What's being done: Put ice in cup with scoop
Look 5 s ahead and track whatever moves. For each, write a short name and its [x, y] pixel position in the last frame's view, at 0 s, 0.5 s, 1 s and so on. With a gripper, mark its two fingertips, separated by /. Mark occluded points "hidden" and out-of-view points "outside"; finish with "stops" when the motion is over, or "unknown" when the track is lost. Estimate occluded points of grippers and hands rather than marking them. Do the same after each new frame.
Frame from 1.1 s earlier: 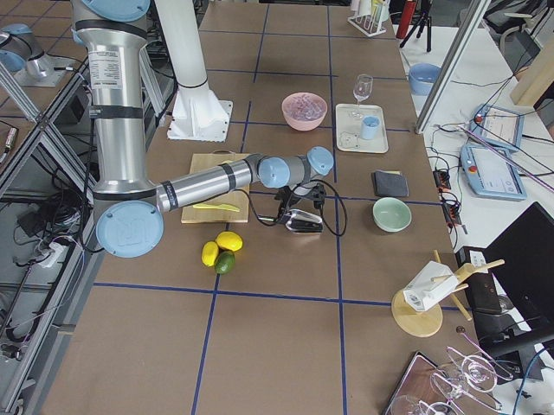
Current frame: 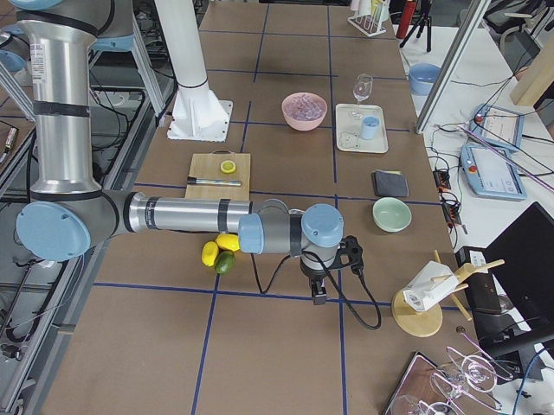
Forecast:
robot's left gripper: outside/[311, 1] outside outside outside outside outside outside outside outside outside outside
robot's right gripper: [311, 264]/[317, 295] [297, 273]/[300, 305] [294, 270]/[295, 303] [295, 271]/[296, 305] [299, 270]/[299, 303] [303, 272]/[300, 305] [304, 272]/[301, 305] stops

